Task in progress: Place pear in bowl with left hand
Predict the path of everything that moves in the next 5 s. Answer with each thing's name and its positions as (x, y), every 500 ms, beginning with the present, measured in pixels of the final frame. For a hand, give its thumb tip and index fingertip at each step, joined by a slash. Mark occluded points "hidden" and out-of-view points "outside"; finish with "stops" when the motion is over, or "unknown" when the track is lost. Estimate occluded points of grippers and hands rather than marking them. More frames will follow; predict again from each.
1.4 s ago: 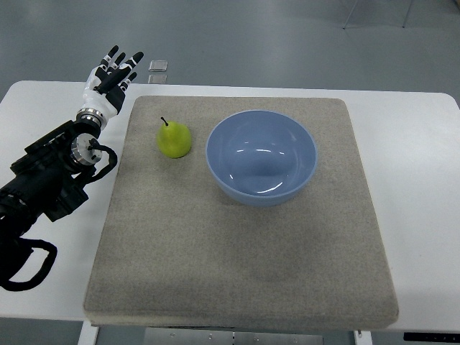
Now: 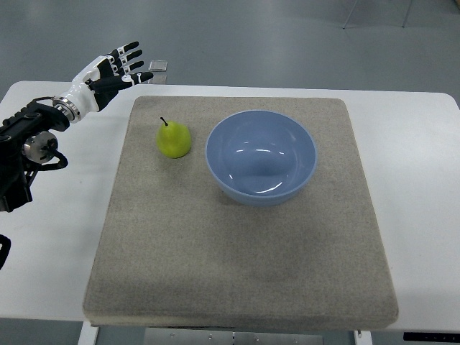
green pear: (174, 139) (174, 139) (174, 139) (174, 139) (174, 139) (174, 139) (173, 142) (176, 134) (184, 112) (208, 94) (256, 120)
white and black five-fingered robot hand: (152, 75)/(137, 43) (148, 110)/(156, 70) (145, 145)/(175, 96) (154, 152)/(189, 107) (160, 156)/(196, 115) (167, 161)/(203, 122) (169, 162)/(194, 134) (172, 153)/(195, 128) (180, 133)/(202, 105) (205, 117)/(230, 86) (248, 143)/(280, 114)

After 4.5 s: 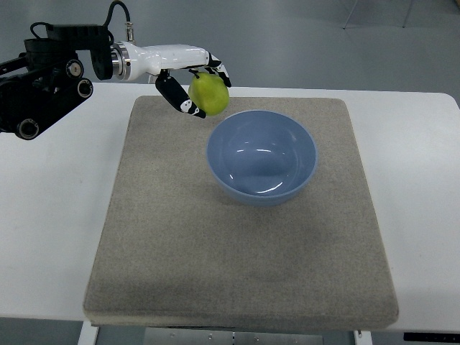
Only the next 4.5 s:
green pear: (208, 94) (256, 120) (258, 137) (260, 151) (265, 154) (270, 157) stops
white and black five-fingered robot hand: (205, 116)/(230, 86) (248, 143)/(280, 114) (250, 160)/(283, 130) (248, 165)/(279, 133) (230, 132)/(251, 88) (212, 98)/(222, 43) (191, 64)/(184, 4) (157, 55)/(126, 22) (147, 47)/(118, 34) (149, 47)/(124, 37)

